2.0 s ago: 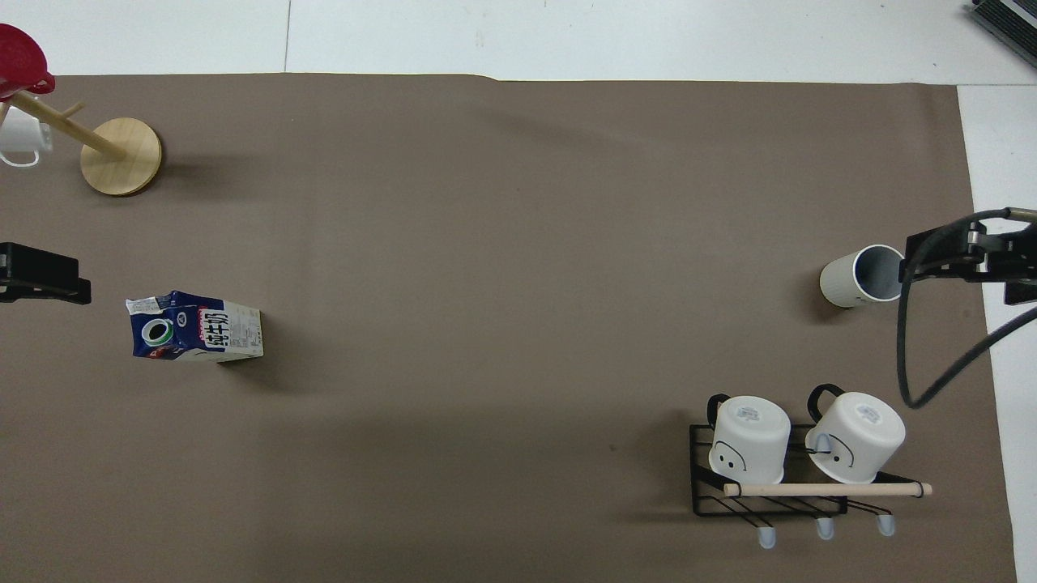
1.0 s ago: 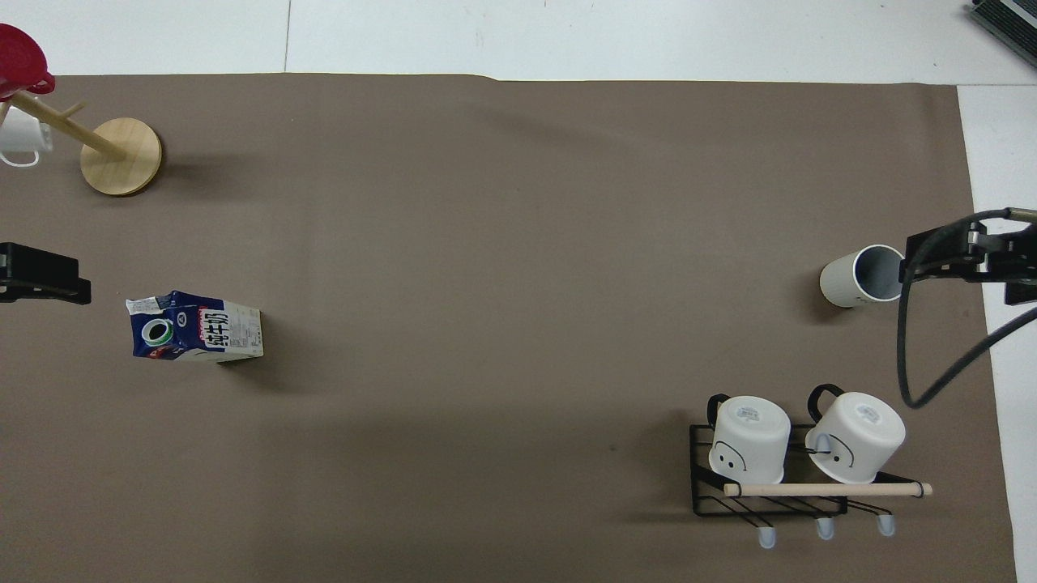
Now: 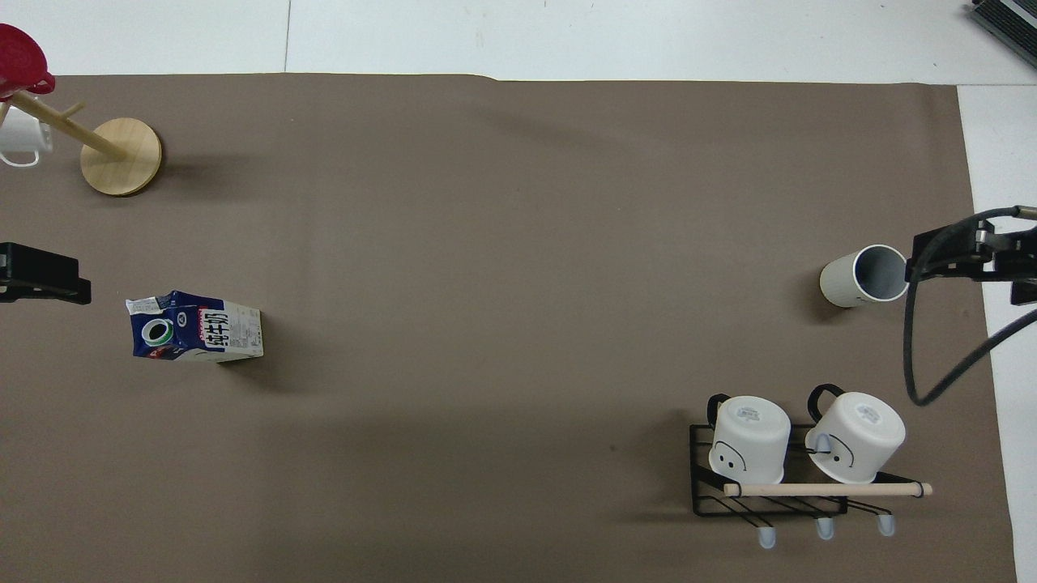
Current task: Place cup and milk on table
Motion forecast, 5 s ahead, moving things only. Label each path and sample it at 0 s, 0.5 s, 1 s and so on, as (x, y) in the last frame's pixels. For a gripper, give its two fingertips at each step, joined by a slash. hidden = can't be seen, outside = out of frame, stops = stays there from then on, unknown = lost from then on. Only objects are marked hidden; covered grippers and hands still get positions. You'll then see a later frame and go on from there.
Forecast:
robot's right gripper: (1015, 292)/(915, 271) (1016, 292)/(916, 271) (1016, 292)/(916, 271) (1016, 292)/(916, 271) (1022, 273)/(924, 252) (1005, 248)/(913, 232) (979, 250)/(898, 238) (945, 273)/(871, 262) (921, 282)/(851, 272) (906, 272)/(840, 267) (880, 274)/(819, 270)

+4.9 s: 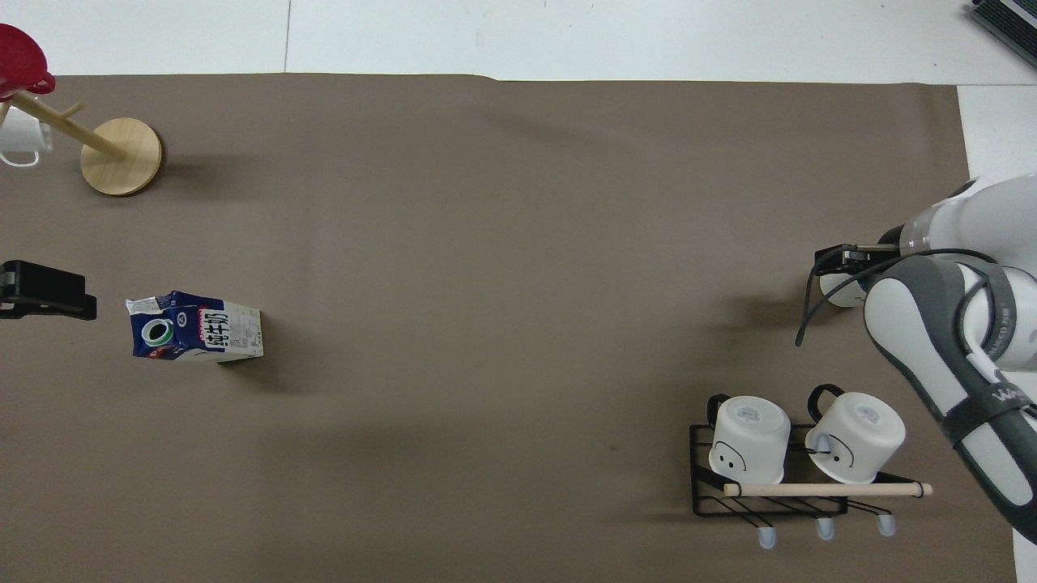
white cup with grey interior: (862, 277) (862, 277) (867, 280) (866, 278) (830, 264) hidden hidden hidden hidden hidden hidden
robot's left gripper: (83, 308)/outside (83, 312)/outside (115, 319)/(22, 333) (154, 324)/(70, 337) (169, 323)/(90, 335) (193, 324)/(120, 335) (195, 322)/(123, 330) (198, 317)/(132, 321) (191, 317)/(146, 319) (187, 317)/(150, 319) (182, 310)/(147, 313)
robot's right gripper: (882, 273)/(821, 269) (870, 277)/(822, 276) (852, 282)/(849, 282) (861, 278)/(858, 278) (807, 261)/(804, 261) (671, 271)/(668, 271) (557, 301)/(554, 301) (472, 331)/(470, 331) (460, 335)/(457, 334) (465, 338)/(459, 338) (477, 328)/(430, 320)

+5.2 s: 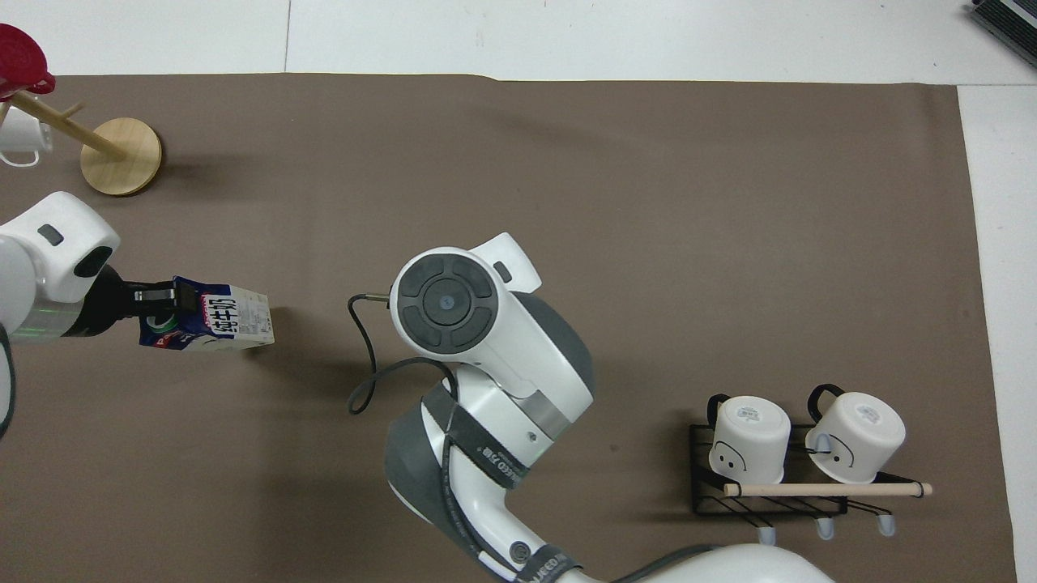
blue and white milk carton: (204, 314) (335, 327) (393, 349) (396, 347) stops
robot's left gripper: (193, 302)/(158, 306) (328, 311)/(294, 317) (395, 340)/(361, 344) (396, 334)/(364, 340) (397, 334)/(365, 339) (412, 328)/(346, 338) (388, 319)/(312, 330) (265, 283)/(182, 294) (194, 290)/(102, 301) (141, 283)/(45, 296) (110, 280)/(13, 297)
robot's right gripper: (492, 314)/(426, 301) (651, 267)/(574, 247) (867, 237)/(781, 221) (953, 234)/(862, 218) (982, 293)/(884, 281) stops

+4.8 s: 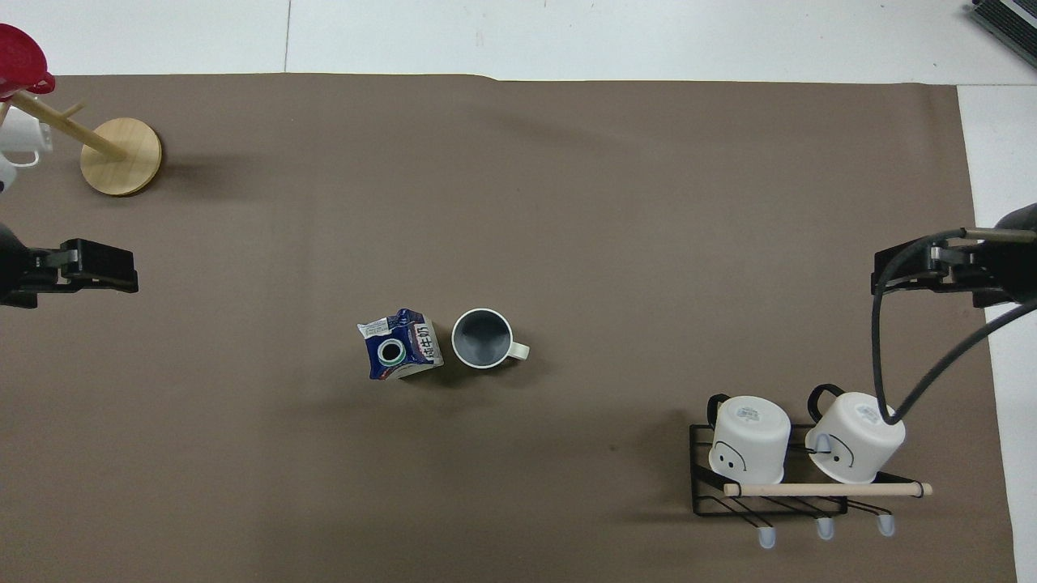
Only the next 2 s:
robot's left gripper: (124, 281)/(28, 297) (101, 279)/(4, 295) stops

